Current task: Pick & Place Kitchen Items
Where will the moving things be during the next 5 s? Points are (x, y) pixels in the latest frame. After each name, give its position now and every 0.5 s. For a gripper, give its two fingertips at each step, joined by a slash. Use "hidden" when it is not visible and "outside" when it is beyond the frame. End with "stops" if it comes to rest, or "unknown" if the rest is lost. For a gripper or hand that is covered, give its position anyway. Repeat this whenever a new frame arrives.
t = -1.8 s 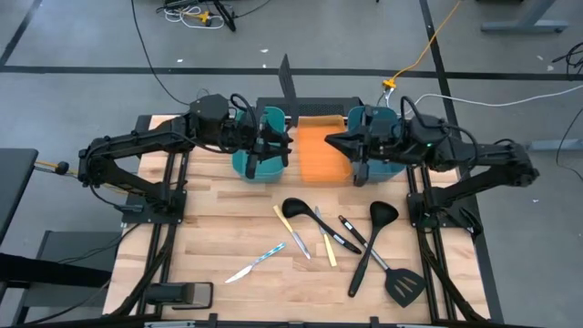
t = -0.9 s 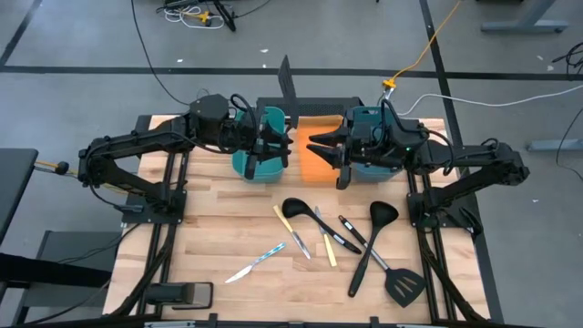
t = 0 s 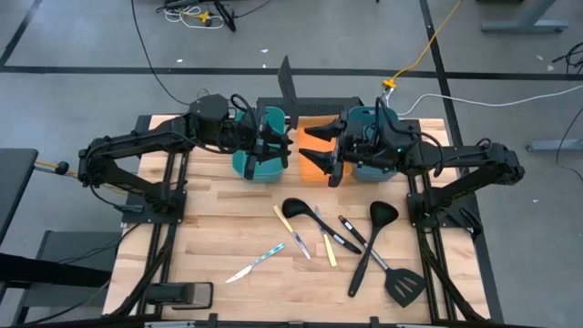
robot's right gripper: (300, 149)/(304, 129) (297, 142)/(301, 123) (297, 143)/(301, 124) (300, 145)/(303, 125) (307, 139)/(309, 119) (294, 148)/(296, 128) (283, 149)/(285, 129) (275, 150)/(278, 130) (276, 148)/(279, 131) (277, 146)/(278, 133) (279, 143)/(280, 134)

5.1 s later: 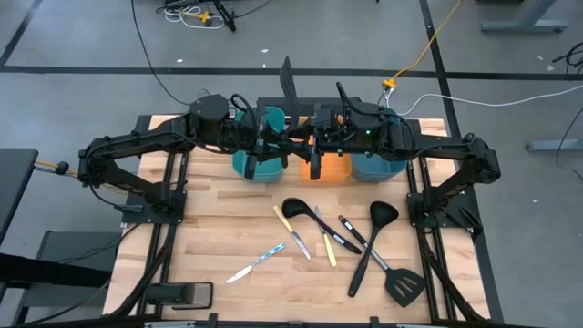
black slotted spatula: (290, 111) (290, 111) (290, 112) (289, 113) (297, 110) (311, 104) (315, 100) (313, 101) (312, 106) (320, 110) (343, 113)
robot's left gripper: (292, 143)/(291, 152) (292, 143)/(291, 152) (292, 143)/(291, 152) (292, 141)/(291, 152) (281, 139)/(281, 151) (273, 132)/(273, 145) (271, 131)/(271, 143) (266, 127)/(266, 139) (265, 126)/(266, 138) (259, 122)/(260, 134) (259, 119)/(260, 131)
robot's right gripper: (279, 143)/(280, 134) (279, 144)/(280, 135) (279, 144)/(280, 136) (279, 145)/(280, 136) (285, 141)/(285, 133) (298, 135)/(299, 126) (302, 132)/(303, 124) (306, 133)/(307, 126) (310, 132)/(312, 125) (314, 138)/(317, 131) (336, 140)/(338, 135)

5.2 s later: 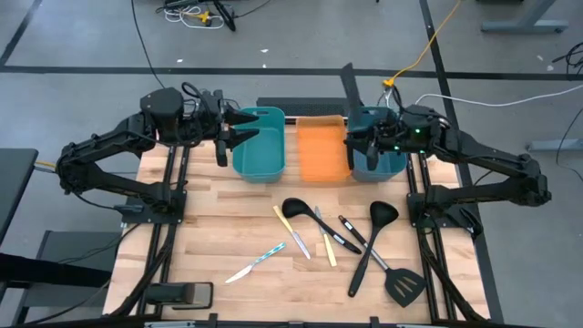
black slotted spatula: (353, 115) (380, 114) (398, 118) (409, 116) (410, 121) (407, 117) (403, 106) (399, 95) (397, 92) (393, 116) (390, 129)
robot's right gripper: (344, 141)/(347, 135) (369, 140)/(371, 134) (384, 144)/(387, 139) (396, 141)/(400, 137) (397, 149)/(401, 145) (398, 143)/(403, 139) (392, 125)/(397, 122) (387, 119)/(392, 116) (385, 116)/(389, 113) (384, 136)/(388, 134) (386, 153)/(390, 152)

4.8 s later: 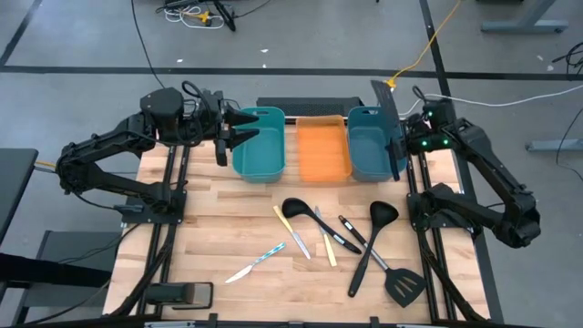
black slotted spatula: (390, 127) (389, 132) (387, 138) (384, 143) (384, 143) (386, 143) (388, 144) (389, 145) (388, 145) (385, 151) (383, 156)
robot's right gripper: (385, 148)/(389, 147) (389, 158)/(393, 157) (386, 156)/(391, 155) (385, 159)/(390, 158) (385, 160)/(390, 159) (391, 158)/(396, 157) stops

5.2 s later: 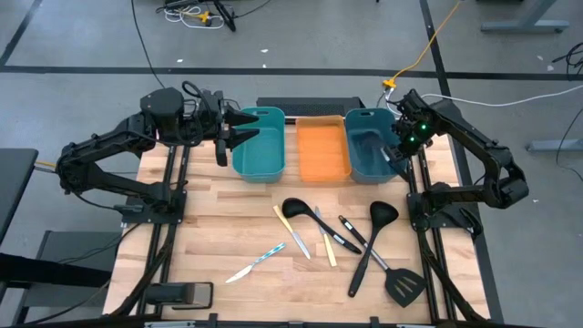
robot's right gripper: (390, 162)/(398, 159) (391, 161)/(399, 157) (393, 158)/(400, 155) (393, 153)/(399, 150) (390, 135)/(393, 133) (399, 129)/(399, 128) (396, 120)/(396, 120) (385, 114)/(385, 114) (377, 119)/(377, 119) (372, 133)/(372, 133) (370, 148)/(370, 148)

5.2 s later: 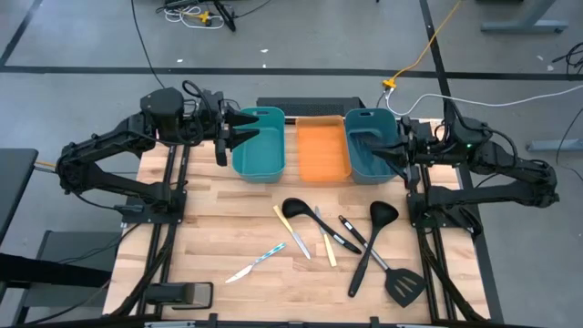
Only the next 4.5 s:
robot's right gripper: (370, 151)/(370, 151) (365, 172)/(365, 172) (365, 192)/(365, 192) (362, 201)/(362, 200) (362, 212)/(361, 210) (368, 223)/(364, 213) (373, 231)/(366, 217) (377, 234)/(366, 217) (380, 236)/(367, 220) (380, 238)/(366, 223)

